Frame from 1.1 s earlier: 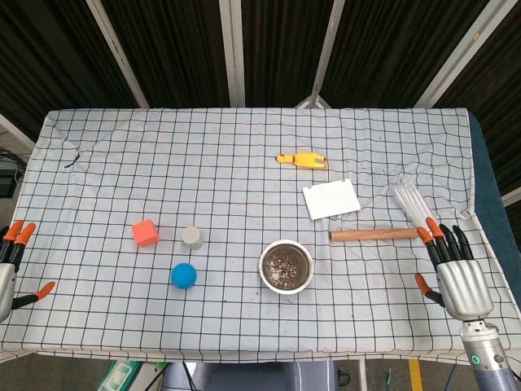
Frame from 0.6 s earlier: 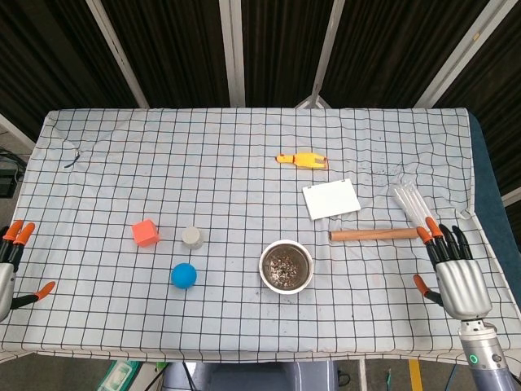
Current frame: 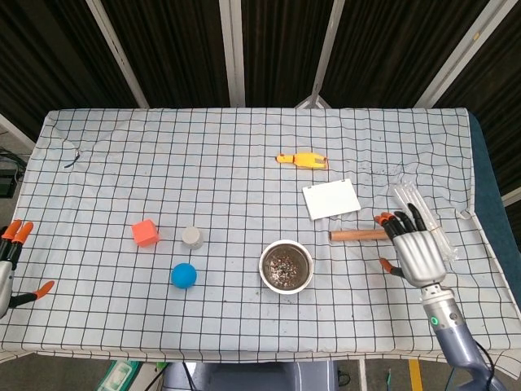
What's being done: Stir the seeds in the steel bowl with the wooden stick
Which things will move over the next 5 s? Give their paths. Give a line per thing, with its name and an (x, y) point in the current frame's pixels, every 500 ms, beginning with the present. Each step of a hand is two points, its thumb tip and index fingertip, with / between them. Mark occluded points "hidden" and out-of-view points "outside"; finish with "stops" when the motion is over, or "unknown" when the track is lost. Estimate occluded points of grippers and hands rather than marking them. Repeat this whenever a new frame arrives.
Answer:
wooden stick: (375, 235) (375, 235) (375, 235) (375, 235) (375, 235) (375, 235) (374, 235) (373, 232) (364, 228) (350, 221) (332, 229)
right robot hand: (381, 259)/(375, 218) (352, 252)/(345, 219) (346, 247)/(342, 222) (346, 245)/(343, 223) (345, 242)/(342, 225) (344, 239)/(342, 226) (344, 237)/(342, 225) (344, 235)/(344, 222) (341, 227)/(343, 213) (339, 216)/(343, 201) (326, 226)/(331, 207)

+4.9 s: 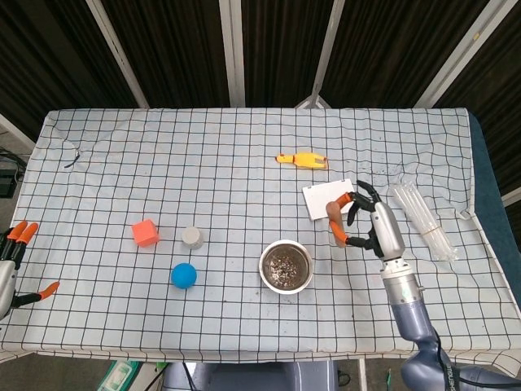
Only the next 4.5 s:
wooden stick: (337, 226) (300, 247) (290, 255) (287, 259) (287, 254) (290, 251) (290, 252) (318, 236) (386, 216) (358, 226)
right robot hand: (331, 222)/(336, 204) (295, 248)/(297, 228) (285, 254)/(288, 235) (281, 258)/(284, 239) (281, 252)/(284, 234) (286, 249)/(290, 231) (286, 251)/(290, 232) (313, 234)/(315, 216) (370, 216)/(373, 199) (363, 250)/(358, 204)

